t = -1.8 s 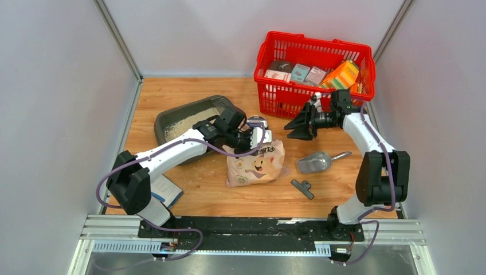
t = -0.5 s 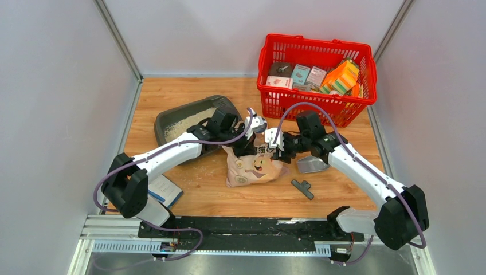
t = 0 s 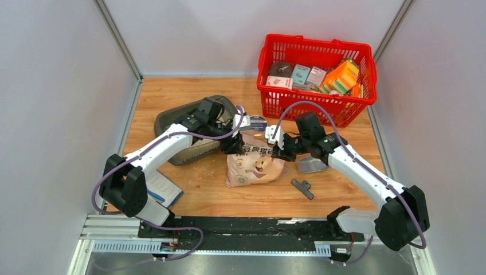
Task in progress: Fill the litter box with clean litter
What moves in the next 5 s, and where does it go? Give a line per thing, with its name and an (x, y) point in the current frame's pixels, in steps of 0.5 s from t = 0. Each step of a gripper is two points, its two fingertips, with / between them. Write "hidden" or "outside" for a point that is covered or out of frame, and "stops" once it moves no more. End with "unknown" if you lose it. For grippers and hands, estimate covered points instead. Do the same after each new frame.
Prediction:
robot's left gripper: (244, 146)/(245, 153) (236, 157)/(236, 157) (231, 156)/(232, 163) (257, 136)/(255, 150) (256, 155)/(255, 159) (254, 158)/(254, 158) (255, 158)/(255, 158) (256, 156)/(256, 156) (252, 154)/(252, 154) stops
robot's right gripper: (272, 156)/(272, 153) (273, 157)/(274, 155) (272, 157)/(272, 156) (271, 154)/(271, 154) (272, 155)/(273, 155) (282, 151)/(283, 137) (265, 154)/(265, 150) (283, 154)/(283, 151) (308, 185)/(310, 179) (310, 188)/(313, 183) (306, 185)/(309, 182)

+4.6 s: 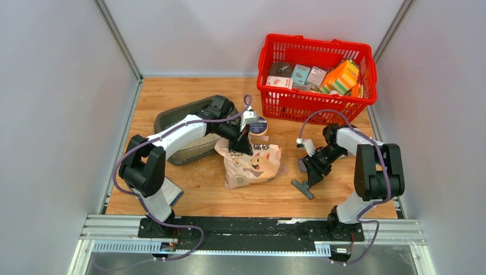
black bag clip: (303, 188) (303, 189) (301, 185) (291, 168) (283, 154) stops
robot's left gripper: (252, 154)/(252, 154) (252, 154)/(252, 154) (251, 155)/(251, 155) (254, 155)/(254, 155) (254, 153)/(255, 157) (265, 143)/(265, 151) (267, 149)/(266, 156) (269, 150)/(269, 155) (273, 148)/(273, 151) stops
robot's right gripper: (309, 185)/(312, 182) (306, 186)/(308, 183) (307, 184)/(307, 184) (297, 150)/(297, 150) (288, 155)/(288, 155) (289, 156)/(289, 156) (290, 156)/(290, 156) (289, 151)/(289, 151) (287, 151)/(287, 151) (291, 145)/(296, 133) (287, 153)/(291, 143)

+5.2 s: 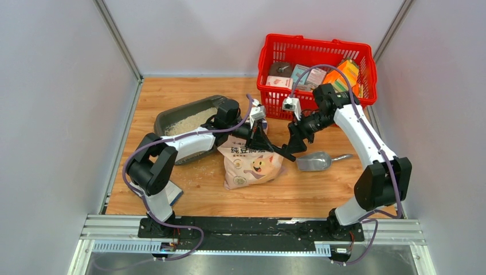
black bag clip: (284, 153) (284, 153) (284, 150) (287, 136) (286, 134) (284, 141) (285, 145) (285, 146) (280, 150) (276, 152) (271, 154)
robot's left gripper: (274, 150)/(274, 150) (274, 150)/(274, 150) (274, 149)/(274, 151) (267, 147)/(267, 150) (268, 148)/(268, 148) (269, 148)/(269, 148) (269, 148)/(269, 148) (261, 145)/(261, 149) (248, 156)/(248, 156) (245, 151)/(245, 154) (242, 157)/(242, 157)
robot's right gripper: (286, 153)/(289, 144) (285, 153)/(286, 148) (285, 151)/(285, 151) (292, 127)/(292, 126) (287, 131)/(287, 130) (286, 139)/(286, 138) (287, 144)/(287, 143) (286, 146)/(286, 145) (280, 149)/(280, 148) (276, 151)/(276, 150) (272, 153)/(272, 152)

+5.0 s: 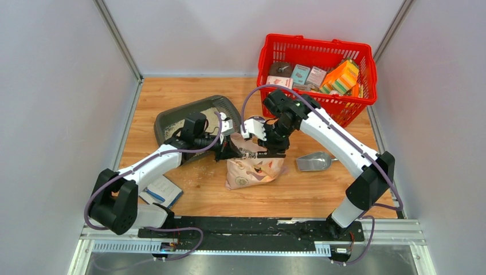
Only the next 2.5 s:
robot's left gripper: (242, 156)/(242, 156) (243, 155)/(243, 155) (244, 155)/(244, 155) (244, 155)/(244, 155) (243, 152)/(244, 156) (222, 123)/(229, 136)
robot's right gripper: (272, 153)/(272, 152) (267, 153)/(267, 152) (266, 154)/(266, 153) (266, 156)/(265, 151) (265, 148)/(264, 135) (288, 126)/(303, 108)

